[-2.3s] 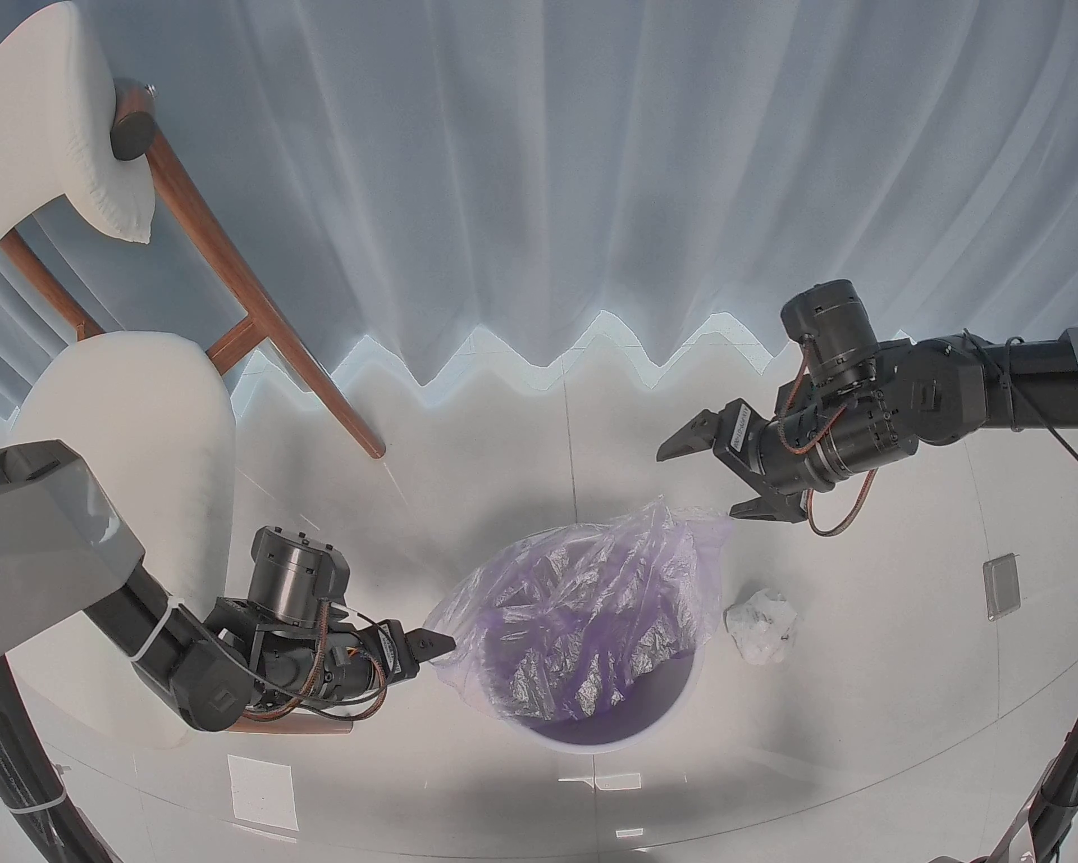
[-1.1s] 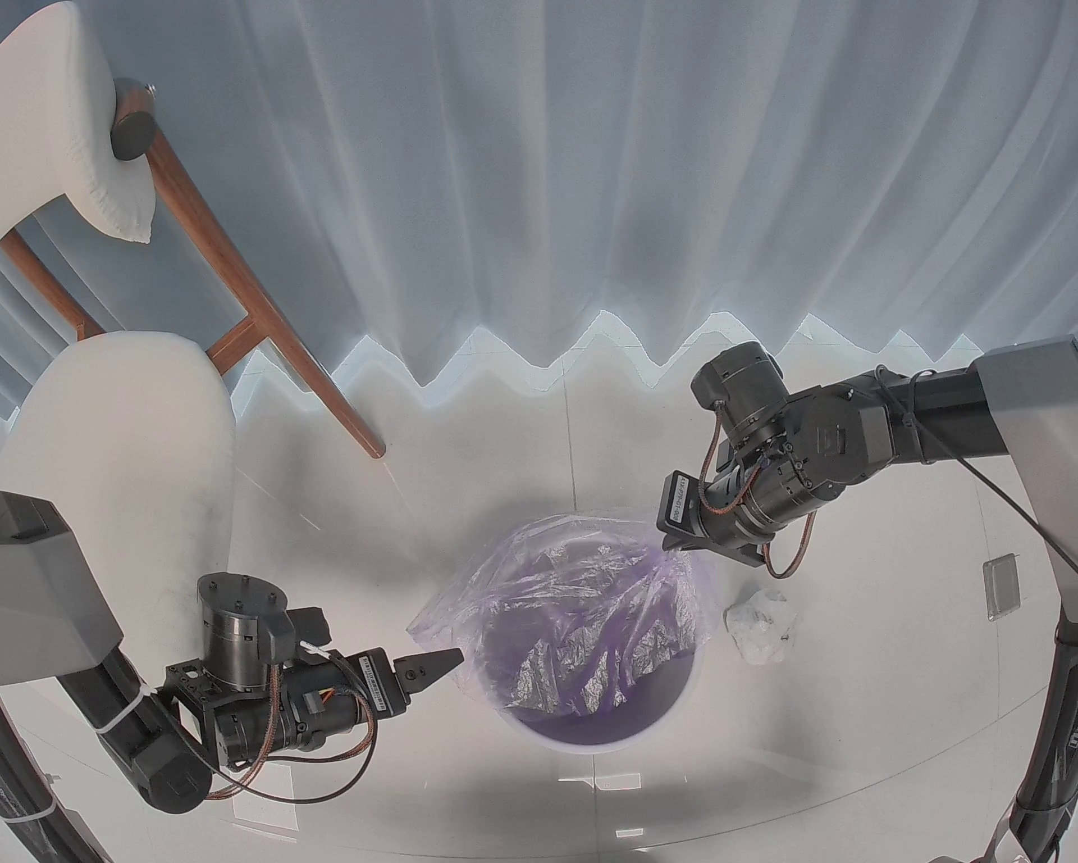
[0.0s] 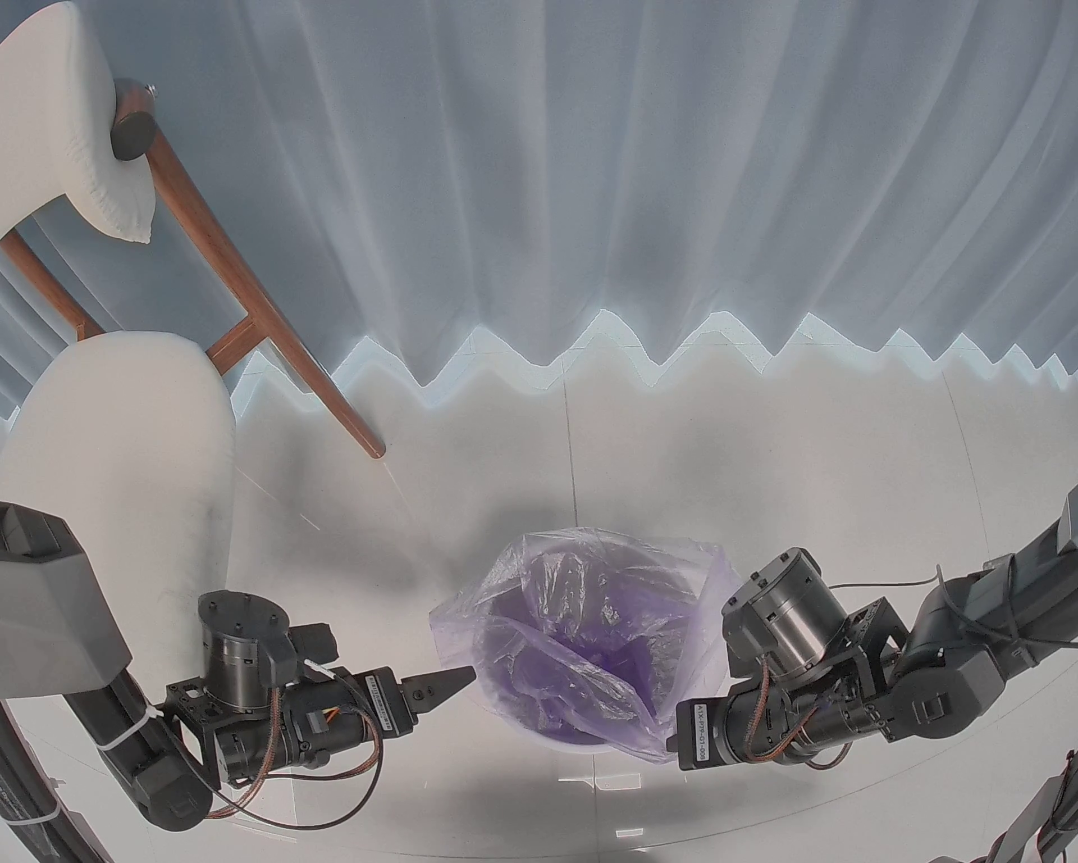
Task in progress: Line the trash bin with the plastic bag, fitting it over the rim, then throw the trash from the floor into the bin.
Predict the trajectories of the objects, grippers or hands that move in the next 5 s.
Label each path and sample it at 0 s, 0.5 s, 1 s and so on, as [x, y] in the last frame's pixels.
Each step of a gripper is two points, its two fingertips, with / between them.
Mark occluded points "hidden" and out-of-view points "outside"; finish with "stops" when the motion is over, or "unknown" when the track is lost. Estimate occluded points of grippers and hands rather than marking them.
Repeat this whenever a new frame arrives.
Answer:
purple plastic bag: [590, 637] [584, 593] [579, 551] [578, 555] [577, 560] [576, 562] [575, 564] [574, 565] [575, 558] stops
round trash bin: [590, 642] [588, 590] [586, 544] stops
robot's left gripper: [402, 692]/[471, 676] [396, 694]/[459, 672] [393, 690]/[458, 668] [393, 697]/[461, 677] [384, 698]/[450, 680] [378, 709]/[444, 692] [356, 666]/[420, 645] [307, 605]/[372, 585] [290, 601]/[353, 578] [291, 606]/[355, 583] [287, 612]/[352, 589]
robot's right gripper: [671, 750]/[676, 750] [661, 736]/[666, 735] [649, 702]/[654, 702] [651, 712]/[656, 712] [644, 723]/[655, 722] [624, 720]/[711, 711] [631, 609]/[723, 617] [619, 577]/[711, 582] [647, 587]/[670, 587] [709, 563]/[714, 563] [728, 573]/[733, 573]

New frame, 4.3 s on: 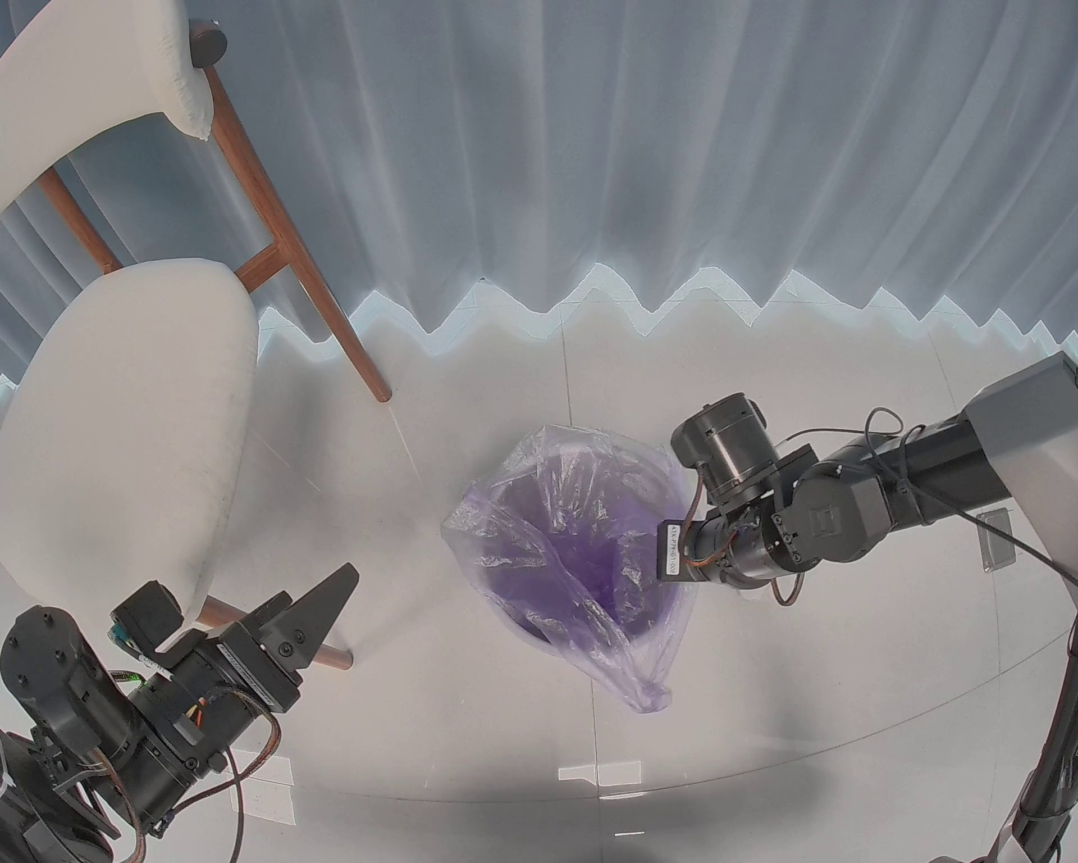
robot's left gripper: [290, 601]/[352, 578] [292, 613]/[357, 591] [282, 618]/[348, 595] [278, 619]/[344, 594] [279, 622]/[346, 597] [278, 624]/[346, 598] [275, 623]/[343, 596] [268, 617]/[332, 587] [259, 612]/[317, 586] [311, 674]/[382, 679] [425, 630]/[509, 617]
robot's right gripper: [682, 566]/[687, 566] [726, 570]/[731, 570] [722, 584]/[727, 585] [712, 581]/[716, 582] [705, 571]/[708, 573] [697, 563]/[699, 567] [698, 576]/[699, 580] [693, 545]/[721, 613] [752, 510]/[778, 593] [862, 512]/[886, 593] [914, 514]/[939, 580]

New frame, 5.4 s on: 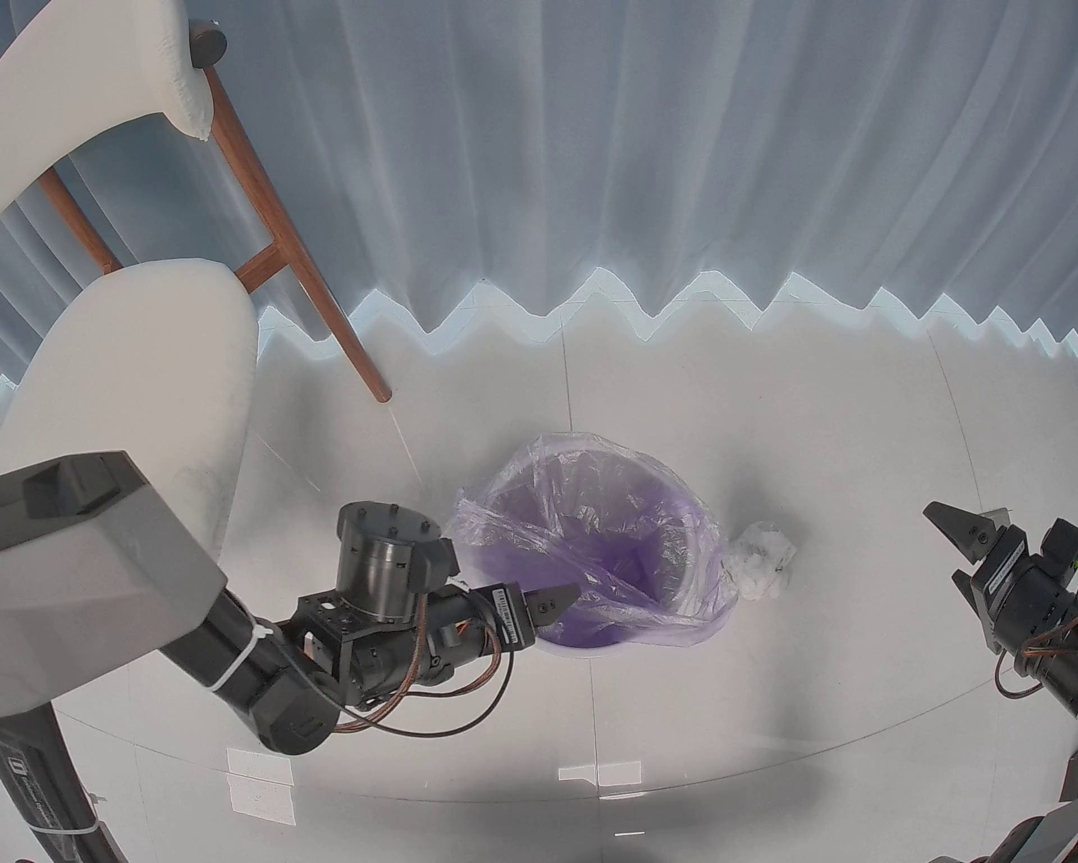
purple plastic bag: [588, 543] [588, 543] [588, 543] [588, 543] [588, 544] [587, 554] [586, 565] stops
robot's left gripper: [494, 610]/[575, 593] [522, 632]/[599, 585] [531, 614]/[601, 557] [536, 617]/[597, 561] [553, 595]/[556, 592] [503, 701]/[506, 699] [500, 709]/[503, 707] [466, 697]/[538, 646] [376, 639]/[436, 584] [281, 626]/[326, 587] [224, 642]/[254, 605]
robot's right gripper: [926, 519]/[953, 583] [929, 536]/[957, 597] [929, 541]/[958, 601] [925, 543]/[956, 603] [921, 546]/[953, 606] [918, 546]/[951, 606] [918, 548]/[950, 607] [898, 543]/[938, 595] [780, 593]/[851, 589] [667, 627]/[749, 599] [624, 621]/[706, 598]

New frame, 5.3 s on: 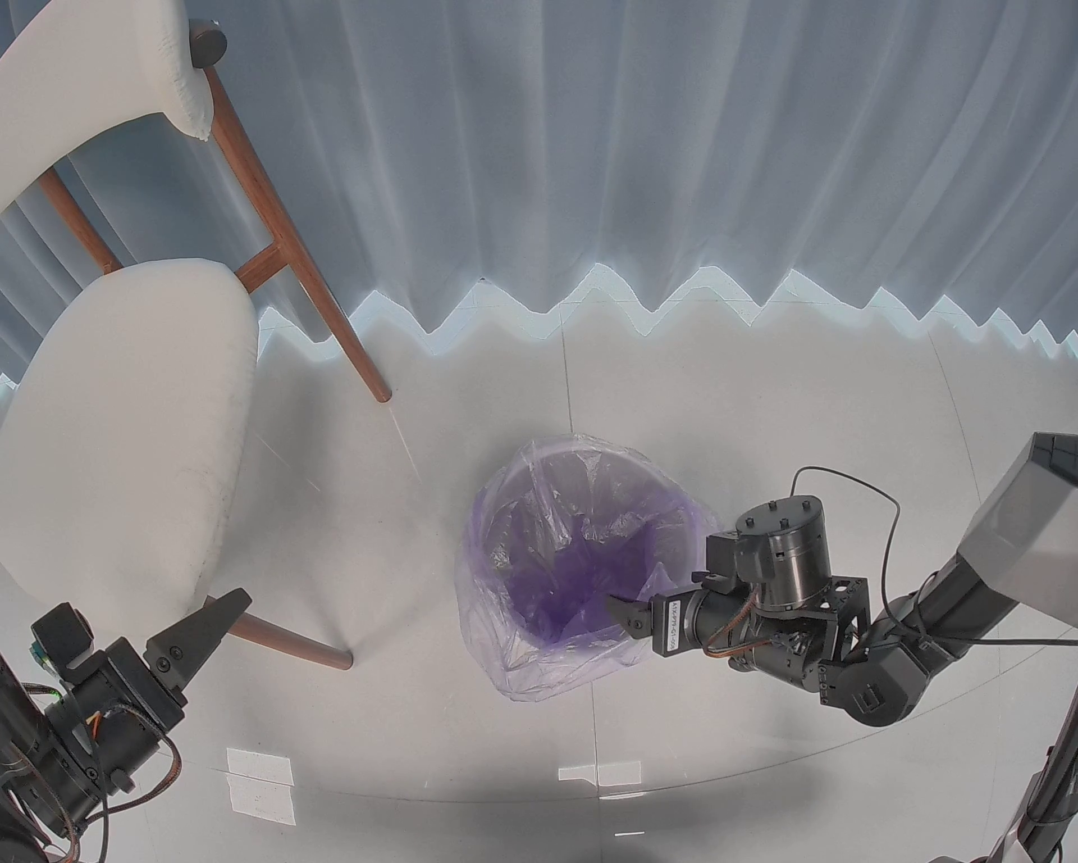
robot's left gripper: [218, 640]/[246, 602] [219, 643]/[248, 605] [222, 647]/[251, 610] [219, 645]/[249, 608] [220, 648]/[250, 612] [222, 656]/[254, 620] [223, 659]/[257, 623] [230, 662]/[265, 628] [278, 670]/[329, 656] [354, 615]/[422, 581] [424, 592]/[495, 562]
robot's right gripper: [610, 604]/[693, 585] [652, 589]/[658, 588] [699, 668]/[704, 666] [701, 699]/[706, 698] [658, 712]/[662, 710] [633, 708]/[637, 706] [628, 702]/[636, 699] [577, 700]/[658, 679] [654, 710]/[739, 686] [751, 633]/[827, 628] [805, 613]/[875, 616]

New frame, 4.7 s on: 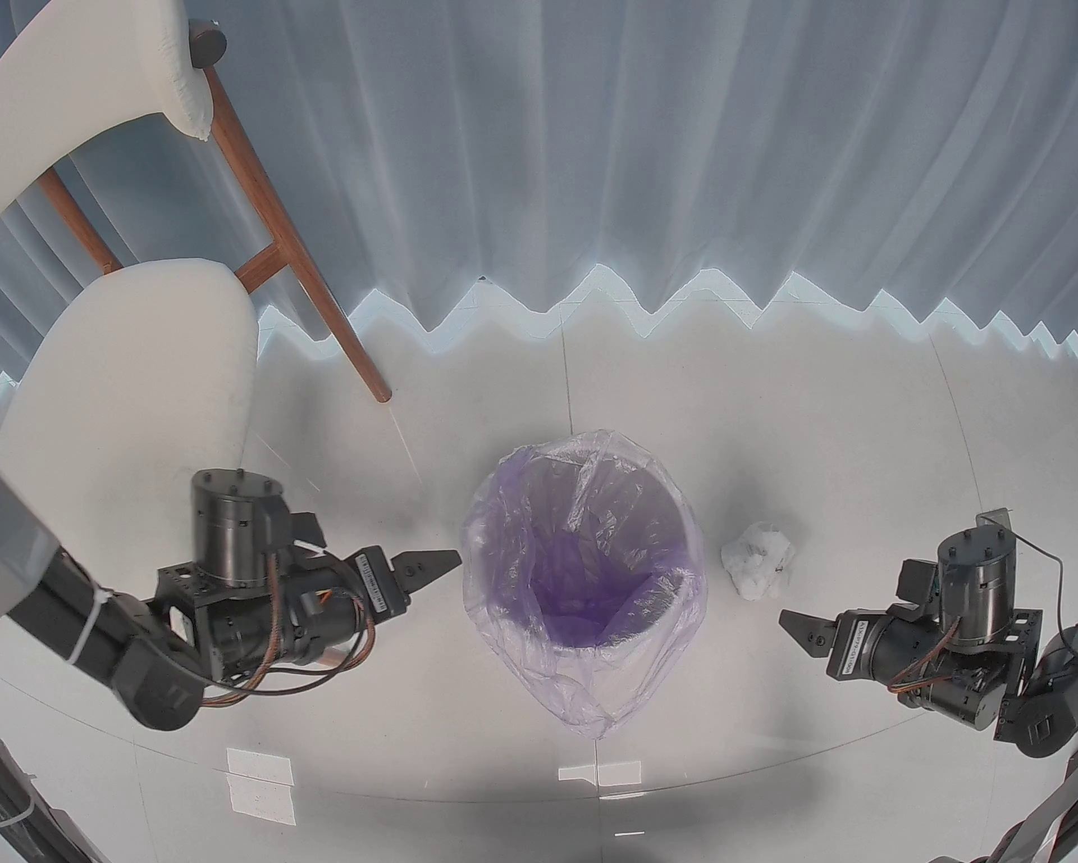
purple plastic bag: [584, 573] [578, 573] [571, 573] [566, 573] [564, 574] [563, 575] [563, 575] [565, 574] [568, 573] stops
robot's left gripper: [388, 599]/[457, 564] [432, 588]/[503, 560] [458, 561]/[461, 559] [401, 596]/[405, 595] [376, 603]/[426, 579] [411, 576]/[479, 537] [433, 595]/[501, 561] [425, 626]/[491, 595] [428, 629]/[489, 598] [442, 641]/[445, 639] [431, 630]/[434, 629]
robot's right gripper: [783, 622]/[856, 622] [806, 609]/[876, 613] [805, 610]/[875, 614] [801, 611]/[872, 615] [799, 616]/[869, 619] [795, 617]/[865, 620] [794, 621]/[865, 624] [791, 625]/[862, 627] [790, 628]/[861, 629] stops

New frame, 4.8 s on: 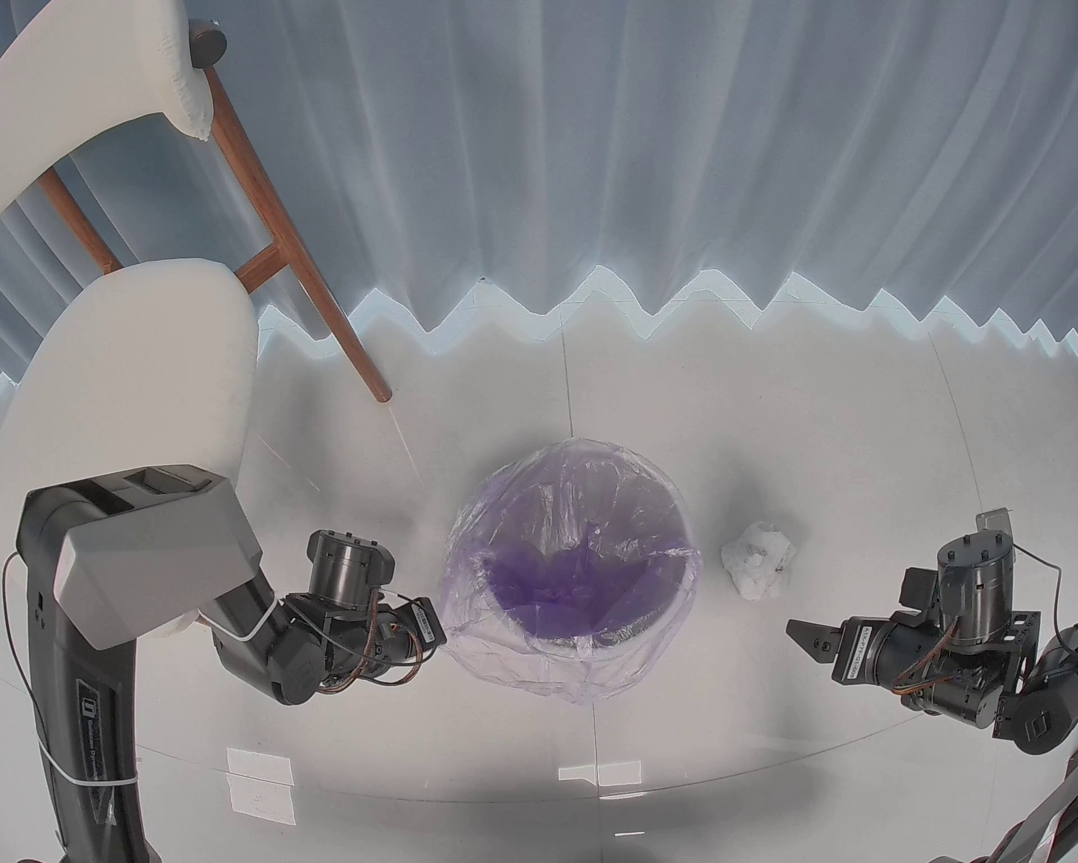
robot's left gripper: [435, 634]/[438, 633] [430, 617]/[433, 615] [429, 625]/[432, 624] [403, 618]/[466, 590] [369, 611]/[442, 581] [279, 508]/[359, 487] [161, 519]/[219, 505] [141, 515]/[196, 498] [141, 520]/[196, 503] [142, 529]/[200, 515] [129, 523]/[188, 509]
robot's right gripper: [790, 632]/[861, 633] [792, 635]/[862, 636] [798, 636]/[868, 638] [804, 651]/[874, 650] [796, 656]/[867, 651] [716, 659]/[792, 647] [698, 627]/[771, 624] [683, 611]/[754, 612] [669, 604]/[738, 607] [661, 611]/[729, 615] [654, 607]/[720, 609]

